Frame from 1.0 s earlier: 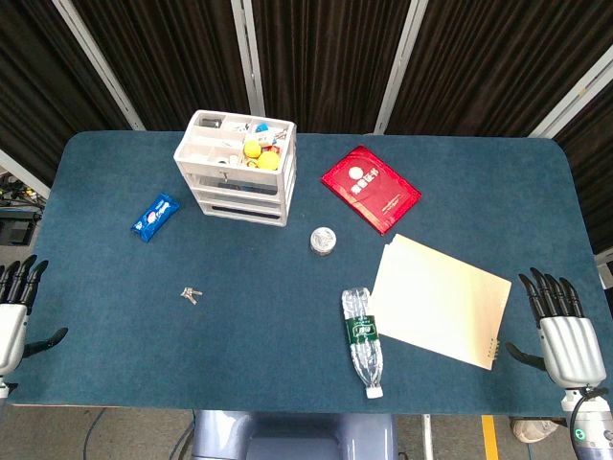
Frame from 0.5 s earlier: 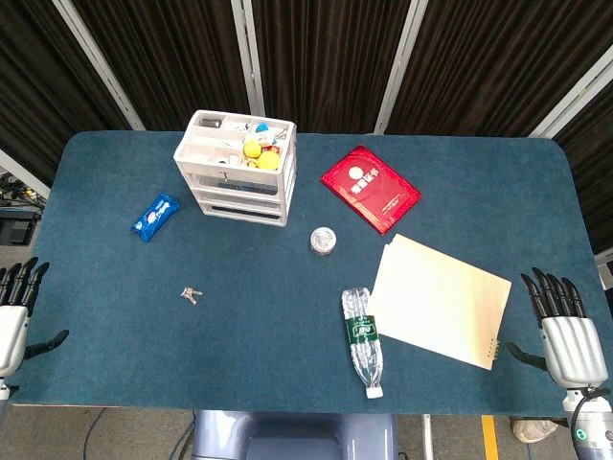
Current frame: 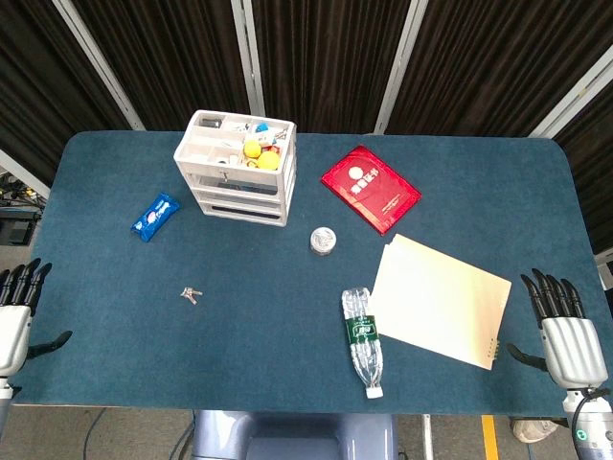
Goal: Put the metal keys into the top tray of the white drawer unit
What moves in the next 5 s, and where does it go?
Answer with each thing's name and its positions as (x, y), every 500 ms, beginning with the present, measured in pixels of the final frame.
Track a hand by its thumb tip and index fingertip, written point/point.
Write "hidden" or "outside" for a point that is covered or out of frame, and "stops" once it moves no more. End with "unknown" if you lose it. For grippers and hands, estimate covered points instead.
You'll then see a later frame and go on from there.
metal keys: (191, 294) (191, 294) (191, 294) (191, 294) (191, 294) (191, 294) (191, 294) (190, 294) (190, 294) (191, 295) (182, 275)
left robot hand: (72, 332)/(52, 264) (90, 314)/(79, 273) (130, 293)/(124, 276) (163, 290)/(160, 278) (176, 296)/(172, 287) (181, 297)/(177, 290) (183, 296)/(179, 291) (184, 296)/(180, 291) (182, 295)/(178, 291) (182, 292)/(179, 289) (179, 272)/(176, 268)

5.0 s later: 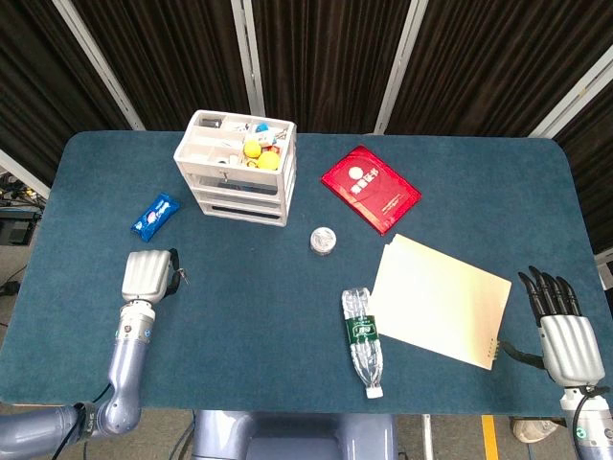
metal keys: (182, 275) (178, 253) (181, 232) (198, 215) (208, 202) (213, 194) (218, 191) hidden hidden (227, 187) (226, 185)
left robot hand: (179, 272)/(176, 268) (176, 252)/(173, 248) (181, 231)/(178, 227) (197, 214)/(194, 210) (207, 201)/(206, 196) (213, 193)/(211, 188) (223, 188)/(221, 183) (229, 190)/(229, 181) (221, 214)/(221, 191) (174, 274)/(172, 225) (123, 315)/(116, 248)

